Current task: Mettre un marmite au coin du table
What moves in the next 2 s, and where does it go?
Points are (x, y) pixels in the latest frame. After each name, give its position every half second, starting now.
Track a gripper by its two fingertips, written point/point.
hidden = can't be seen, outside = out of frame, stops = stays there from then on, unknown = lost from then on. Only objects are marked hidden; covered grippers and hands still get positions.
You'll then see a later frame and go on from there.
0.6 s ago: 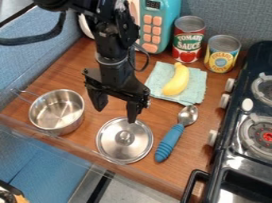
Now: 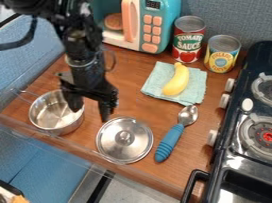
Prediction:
small steel pot with wire handle: (56, 112) (56, 112) (56, 112) (61, 107) (82, 77)
black robot gripper: (76, 111)/(105, 122) (74, 115)/(96, 123) (73, 118)/(86, 124) (76, 114)/(82, 118) (96, 81)/(102, 84)

